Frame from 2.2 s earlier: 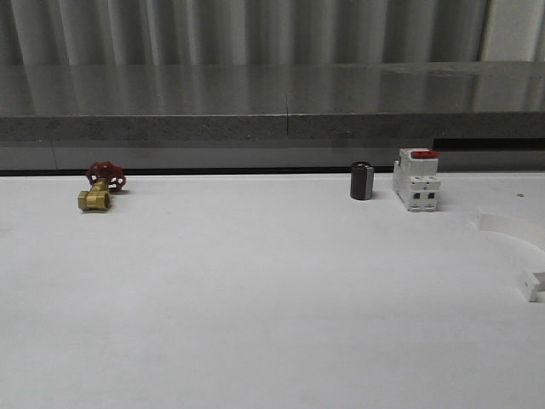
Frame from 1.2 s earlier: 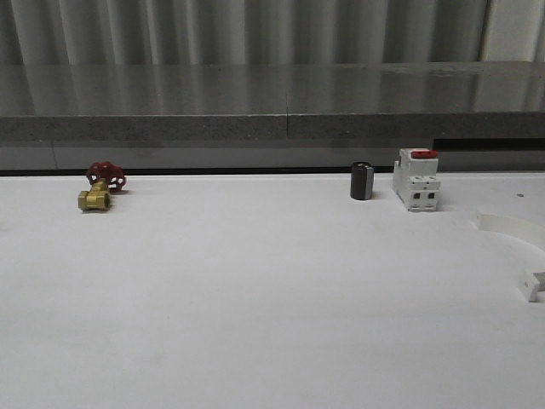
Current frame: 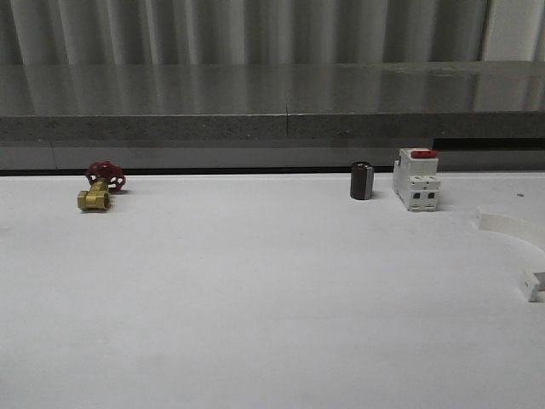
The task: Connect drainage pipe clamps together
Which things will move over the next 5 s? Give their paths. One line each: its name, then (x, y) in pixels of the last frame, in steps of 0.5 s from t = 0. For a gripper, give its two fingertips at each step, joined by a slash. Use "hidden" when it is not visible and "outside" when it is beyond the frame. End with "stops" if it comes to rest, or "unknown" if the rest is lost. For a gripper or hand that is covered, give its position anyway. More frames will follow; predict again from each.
white half-ring pipe clamp: hidden hidden hidden hidden hidden hidden (159, 206) (216, 226) (246, 249) (246, 261) (246, 261)
robot's left gripper: outside outside outside outside outside outside (116, 217)/(131, 216) (206, 234)/(220, 234) (209, 252)/(231, 252) (202, 186)/(246, 186) (118, 76)/(119, 76)

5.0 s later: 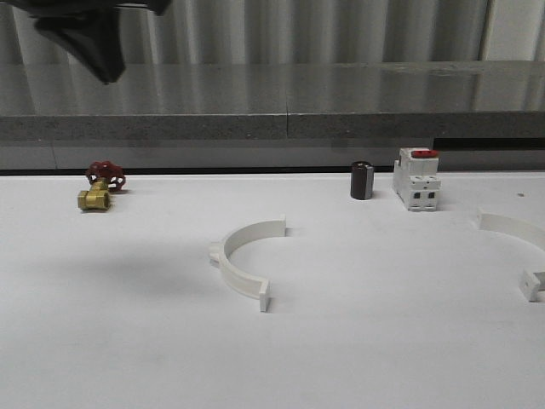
white half-ring pipe clamp: (530, 252) (530, 252) (530, 252) (530, 252) (530, 252) (530, 252) (530, 252) (529, 252) (528, 251) (454, 255) (380, 259)
robot's left gripper: (118, 76)/(119, 76) outside outside stops
robot's right gripper: outside outside outside outside outside outside outside (543, 266)/outside outside (484, 234)/(508, 238) (395, 275)/(419, 280)

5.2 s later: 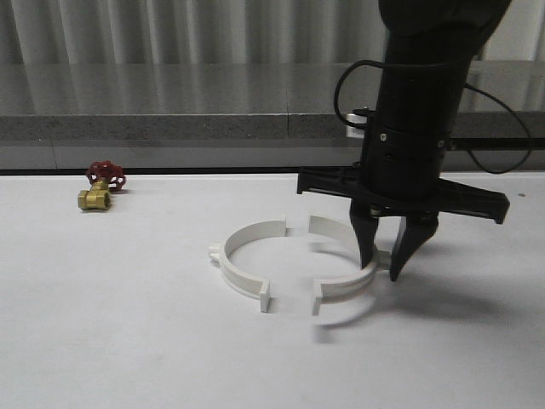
white half-ring pipe clamp: (351, 261) (337, 262) (326, 261) (316, 262) stops
robot's right gripper: (372, 274)/(395, 279) (353, 274)/(374, 278) (344, 273)/(364, 278) (321, 266)/(363, 278) (330, 242)/(385, 246) (437, 198)/(437, 198) outside outside stops

